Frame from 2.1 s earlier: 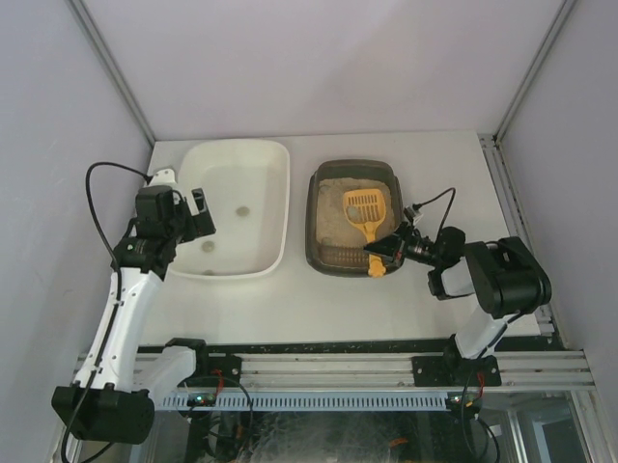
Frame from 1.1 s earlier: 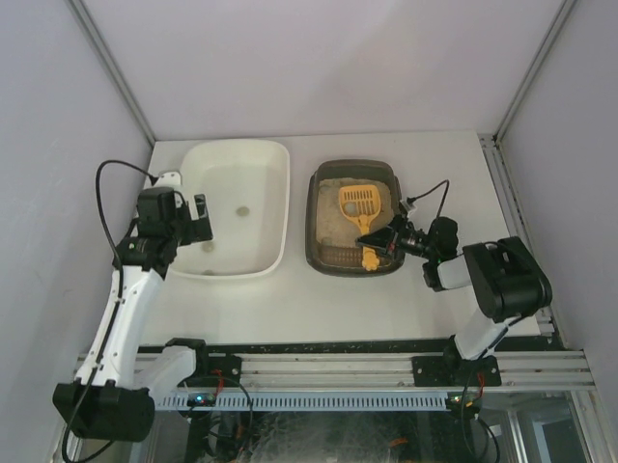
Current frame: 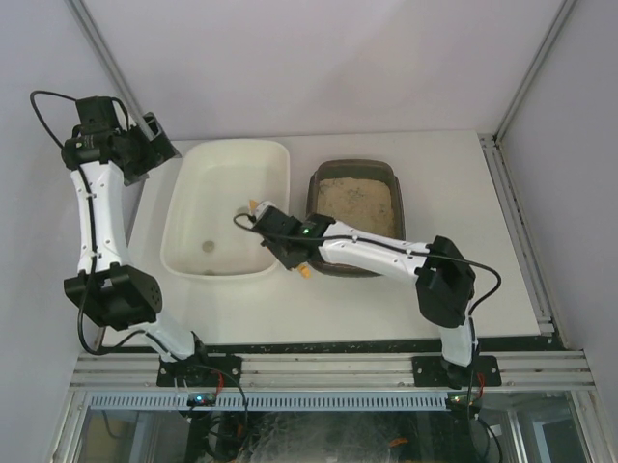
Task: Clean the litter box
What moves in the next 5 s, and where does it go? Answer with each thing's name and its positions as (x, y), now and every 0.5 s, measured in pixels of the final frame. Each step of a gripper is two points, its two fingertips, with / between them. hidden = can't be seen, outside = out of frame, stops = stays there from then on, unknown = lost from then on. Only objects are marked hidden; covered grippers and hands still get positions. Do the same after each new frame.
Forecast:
yellow litter scoop: (275, 234) (310, 209) (352, 180) (348, 187) (344, 193) (342, 198) (341, 199) (341, 200) (349, 199) (361, 213) (367, 211)
grey litter clump: hidden hidden hidden hidden hidden hidden hidden (327, 191) (336, 191) (350, 202) (356, 202)
robot's left gripper: (149, 174)/(179, 155) (154, 172)/(182, 153) (233, 160)/(257, 142) (305, 172)/(322, 152) (314, 165)/(328, 144) (315, 166)/(330, 146) (315, 166)/(330, 146) (313, 169)/(328, 149) (302, 173)/(320, 155) (249, 171)/(280, 167) (205, 195)/(242, 196)
robot's right gripper: (292, 256)/(293, 255) (302, 243)/(302, 242) (366, 209)/(368, 208) (354, 232)/(355, 232) (347, 230)/(348, 230) (332, 221)/(333, 221) (323, 225)/(324, 226) (330, 224)/(331, 225) (342, 229)/(342, 230) (353, 241)/(353, 241) (356, 242)/(357, 243)

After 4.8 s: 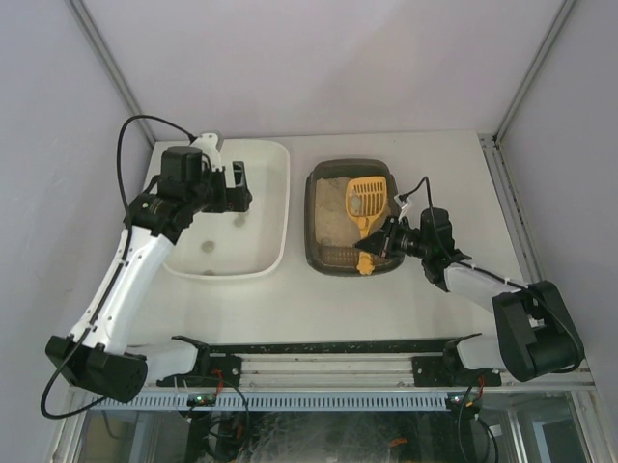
yellow litter scoop: (366, 213) (370, 207) (368, 206) (362, 205) (357, 205) (355, 202) (325, 195) (284, 214) (260, 241) (279, 229) (350, 186)
grey litter clump: (355, 203) (359, 201) (358, 201) (351, 199) (346, 199) (343, 195) (313, 192) hidden hidden (222, 273) (222, 273)
robot's left gripper: (215, 195)/(250, 196) (204, 208)/(240, 209) (204, 210)/(240, 212) (204, 210)/(240, 212) (205, 211)/(241, 213) (207, 213)/(243, 216) (193, 209)/(228, 208) (143, 194)/(178, 181) (141, 207)/(173, 193) (142, 210)/(175, 195) (198, 196)/(232, 190)
robot's right gripper: (355, 245)/(355, 245) (360, 242)/(361, 242) (347, 246)/(348, 246) (351, 231)/(351, 231) (348, 232)/(348, 232) (346, 228)/(346, 229) (328, 227)/(329, 228) (284, 241)/(285, 240) (288, 265)/(289, 263) (292, 256)/(292, 254) (348, 216)/(349, 216)

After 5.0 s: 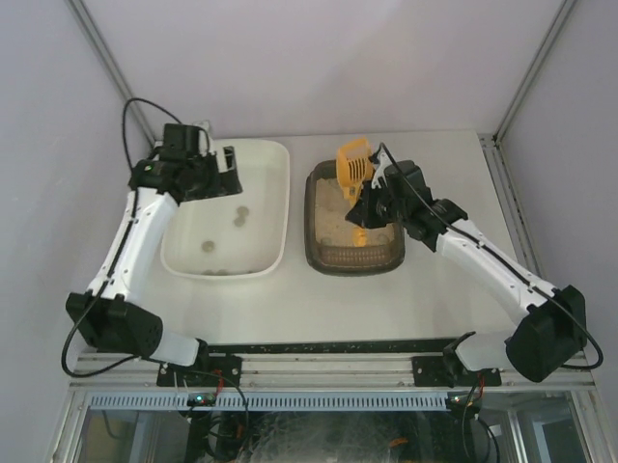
yellow litter scoop: (355, 182) (360, 204) (400, 179) (418, 187) (436, 196) (453, 210) (474, 237) (481, 250) (469, 249) (437, 257) (400, 272)
dark litter box with sand: (354, 218) (354, 218) (354, 218) (354, 225) (354, 233) (357, 246) (375, 256) (389, 266) (389, 278) (389, 284) (390, 283)
grey litter clump: (326, 241) (326, 241) (326, 241) (322, 240) (319, 238) (320, 238) (348, 235) (369, 237) (374, 245) stops
robot's left gripper: (205, 194)/(239, 188) (268, 176)/(298, 168) (300, 197)/(331, 195) (304, 190)/(331, 191) (324, 188)/(325, 188) (364, 206)/(364, 208) (401, 233)/(401, 235) (439, 233)/(437, 236) (442, 219)/(431, 245) (383, 171)/(395, 186) (341, 207)/(366, 198)
robot's right gripper: (348, 218)/(349, 218) (353, 235)/(354, 235) (385, 210)/(386, 210) (411, 220)/(412, 220) (417, 224)/(418, 225) (426, 239)/(427, 239) (444, 266)/(445, 267) (451, 278)/(453, 279) (449, 278)/(450, 279) (408, 288)/(409, 289) (384, 297)/(385, 298)

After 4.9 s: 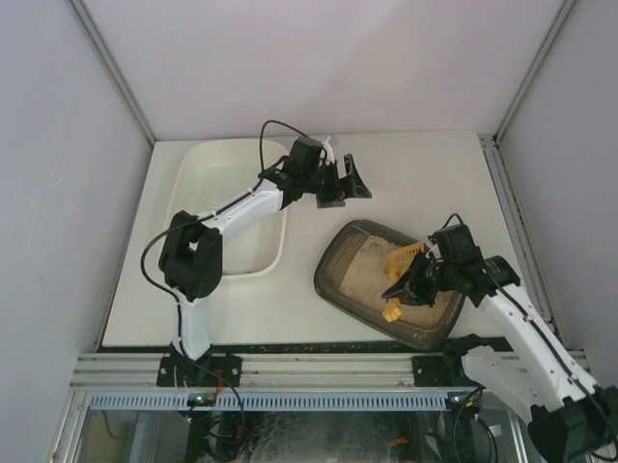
yellow litter scoop: (402, 273) (389, 267) (390, 263) (401, 269) (400, 279) (382, 273) (377, 270) (372, 261) (383, 258) (394, 262) (400, 277)
grey litter clump: (376, 249) (375, 246) (375, 246) (375, 246) (375, 246) (375, 246) (375, 244) (377, 241) (384, 241) (392, 247) (396, 261)
robot's left gripper: (346, 202)/(370, 194) (334, 212)/(358, 198) (320, 225)/(343, 210) (331, 210)/(354, 198) (335, 242)/(359, 235) (332, 254)/(356, 247) (327, 250)/(350, 242) (324, 247)/(347, 237) (320, 245)/(343, 236) (315, 241)/(337, 232) (313, 239)/(336, 231)
robot's right gripper: (386, 297)/(387, 298) (374, 283)/(375, 284) (367, 275)/(368, 277) (381, 285)/(382, 286) (381, 298)/(382, 299) (361, 289)/(362, 291) (352, 281)/(353, 282) (350, 267)/(350, 268) (351, 267)/(351, 268) (373, 278)/(373, 279) (374, 302)/(374, 303)

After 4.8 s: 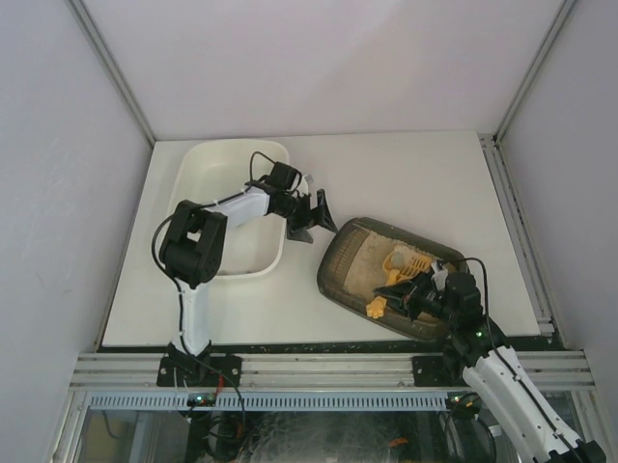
yellow litter scoop: (401, 275) (399, 281) (401, 280) (404, 276) (399, 274) (388, 259) (378, 244) (319, 222) (247, 208) (233, 220) (241, 221)
grey litter clump: (398, 259) (393, 265) (393, 261) (395, 263) (390, 267) (380, 251) (370, 236) (312, 217) (244, 207) hidden hidden
robot's left gripper: (314, 241)/(337, 232) (308, 232)/(332, 228) (304, 233)/(329, 230) (291, 228)/(317, 229) (278, 221)/(304, 231) (256, 193)/(284, 205) (177, 166)/(214, 170) (132, 188)/(168, 181) (125, 205)/(160, 196) (128, 211)/(163, 202) (130, 211)/(164, 202)
robot's right gripper: (374, 293)/(374, 294) (378, 310)/(378, 311) (381, 312)/(381, 312) (385, 310)/(386, 310) (382, 307)/(382, 307) (381, 297)/(382, 297) (369, 281)/(370, 281) (301, 229)/(302, 229) (258, 247)/(259, 247) (257, 248)/(258, 247) (272, 238)/(272, 237)

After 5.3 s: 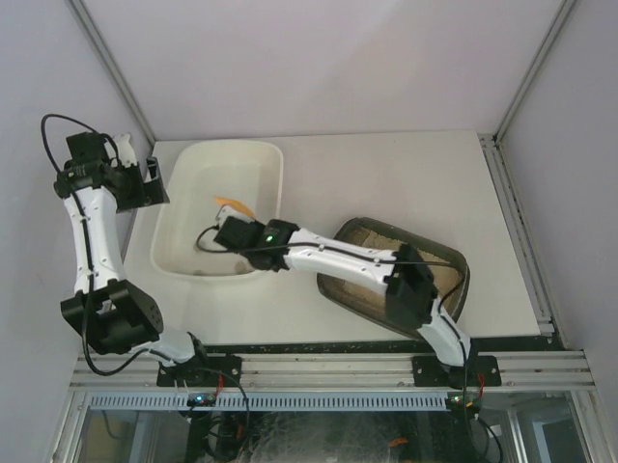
yellow litter scoop: (246, 222) (350, 213) (435, 224) (465, 235) (467, 242) (470, 250) (460, 260) (457, 257) (456, 253) (414, 231) (371, 236)
dark litter box with sand: (393, 279) (393, 279) (393, 279) (393, 279) (388, 275) (383, 271) (369, 264) (361, 267) stops
robot's left gripper: (133, 207)/(168, 200) (212, 194)/(245, 208) (326, 253)/(322, 289) (355, 280)/(338, 312) (359, 299)/(353, 307) (339, 278)/(338, 279) (318, 256)/(317, 256) (310, 260)/(309, 260) (337, 256)/(305, 266) (342, 222)/(312, 242) (297, 167)/(315, 198)
robot's right gripper: (278, 238)/(279, 237) (353, 254)/(354, 254) (407, 257)/(409, 257) (429, 264)/(431, 264) (438, 270)/(440, 271) (444, 273)/(445, 274) (427, 283)/(428, 284) (424, 279)/(425, 280) (422, 275)/(423, 276) (411, 251)/(413, 252) (376, 276)/(377, 275)

